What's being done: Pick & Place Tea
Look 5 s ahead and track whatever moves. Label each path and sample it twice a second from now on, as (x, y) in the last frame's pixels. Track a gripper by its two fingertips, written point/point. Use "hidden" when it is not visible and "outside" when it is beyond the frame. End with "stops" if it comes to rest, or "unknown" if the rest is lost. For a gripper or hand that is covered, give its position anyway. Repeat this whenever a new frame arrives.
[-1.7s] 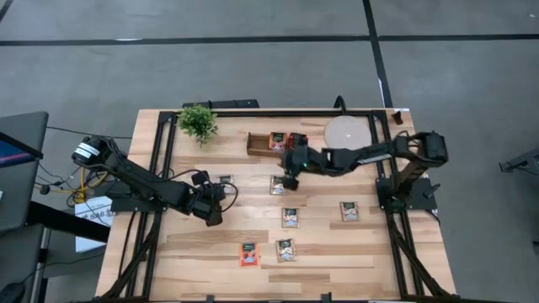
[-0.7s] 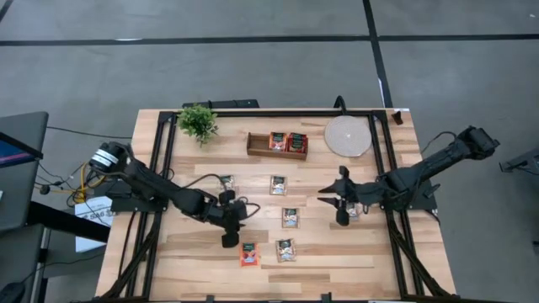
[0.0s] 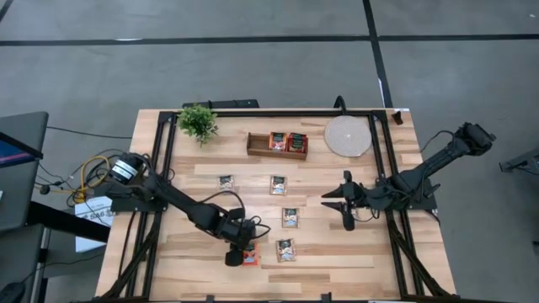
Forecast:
orange tea packet: (248, 254) (249, 254) (250, 252) (251, 249) hidden hidden hidden (282, 199) (282, 194) stops
robot's left gripper: (248, 239)/(248, 247) (249, 238)/(249, 245) (248, 234)/(248, 241) (247, 234)/(247, 236) (248, 232)/(248, 232) (258, 218)/(258, 218) (276, 199)/(276, 199) (281, 191)/(281, 191) stops
robot's right gripper: (321, 203)/(321, 197) (321, 203)/(321, 197) (320, 203)/(320, 197) (320, 203)/(320, 197) (320, 203)/(320, 197) (319, 202)/(320, 197) (307, 200)/(307, 190) (289, 196)/(290, 183) (284, 194)/(285, 185) (285, 192)/(286, 188) (286, 190)/(286, 190)

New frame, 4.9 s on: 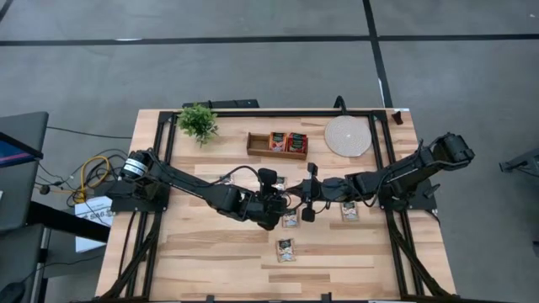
orange tea packet: (282, 193) (282, 183) (280, 152) (273, 140) (272, 137) (274, 138) (275, 139) stops
robot's left gripper: (283, 191)/(283, 191) (281, 188)/(281, 189) (243, 176)/(244, 181) (230, 186)/(231, 190) (225, 189)/(226, 193) (221, 191)/(223, 195) stops
robot's right gripper: (286, 190)/(286, 190) (286, 188)/(286, 188) (287, 153)/(287, 153) (277, 135)/(277, 135) (276, 131)/(276, 131) (279, 131)/(279, 131) (280, 133)/(280, 133) (279, 135)/(279, 134) (278, 134)/(281, 129) (275, 151)/(276, 148) (302, 185)/(302, 185)

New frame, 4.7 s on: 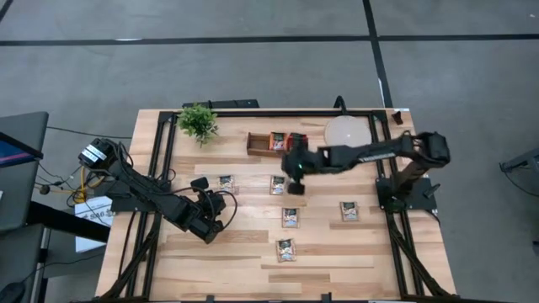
robot's left gripper: (222, 195)/(223, 200) (224, 187)/(225, 191) (227, 173)/(228, 177) (227, 172)/(228, 176) (226, 173)/(227, 177) (226, 173)/(227, 177) (226, 177)/(226, 178) (231, 173)/(231, 173) (242, 159)/(242, 159) (256, 143)/(256, 143) (258, 135)/(258, 135)
robot's right gripper: (283, 169)/(283, 167) (312, 195)/(312, 194) (316, 202)/(316, 201) (315, 202)/(315, 202) (314, 202)/(314, 202) (314, 202)/(314, 202) (313, 202)/(313, 202) (313, 202)/(313, 202) (313, 202)/(313, 202) (310, 202)/(310, 202) (306, 194)/(306, 194)

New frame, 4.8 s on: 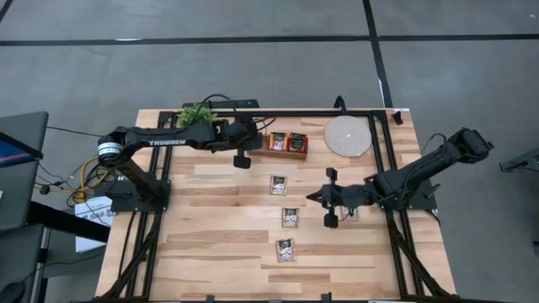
robot's left gripper: (256, 138)/(256, 138) (257, 131)/(257, 131) (258, 132)/(258, 132) (252, 152)/(252, 152) (250, 189)/(250, 189) (251, 193)/(251, 193) stops
robot's right gripper: (306, 198)/(306, 198) (306, 193)/(306, 192) (306, 194)/(306, 193) (311, 198)/(311, 198) (333, 198)/(334, 197) (357, 203)/(360, 198) (357, 203)/(360, 198) (355, 199)/(358, 195) (355, 203)/(358, 198) (345, 198)/(349, 193) (344, 197)/(348, 193)

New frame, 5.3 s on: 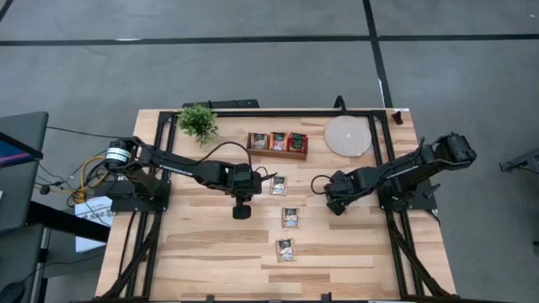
robot's right gripper: (343, 196)/(345, 194) (344, 191)/(344, 191) (338, 193)/(338, 193) (335, 195)/(335, 194) (337, 198)/(341, 191) (339, 199)/(343, 192) (337, 192)/(338, 192) (334, 194)/(335, 193) (328, 193)/(333, 185) (328, 196)/(334, 188) (330, 190)/(330, 189)

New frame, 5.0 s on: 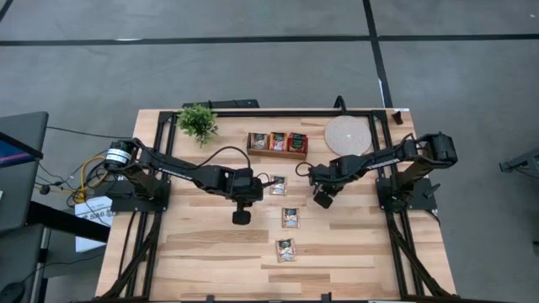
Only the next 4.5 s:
beige tea packet: (320, 189) hidden (302, 199) (296, 199) (294, 202) (291, 204) (289, 205) (288, 205) (287, 202) (281, 186)
robot's left gripper: (255, 201)/(255, 201) (263, 200)/(263, 200) (273, 200)/(273, 200) (283, 200)/(283, 200) (287, 197)/(287, 197) (287, 194)/(287, 194) (288, 191)/(288, 199) (290, 192)/(290, 200) (290, 194)/(290, 195) (286, 190)/(286, 190)
robot's right gripper: (330, 190)/(330, 189) (325, 190)/(325, 190) (308, 194)/(308, 194) (302, 193)/(302, 193) (296, 197)/(296, 197) stops

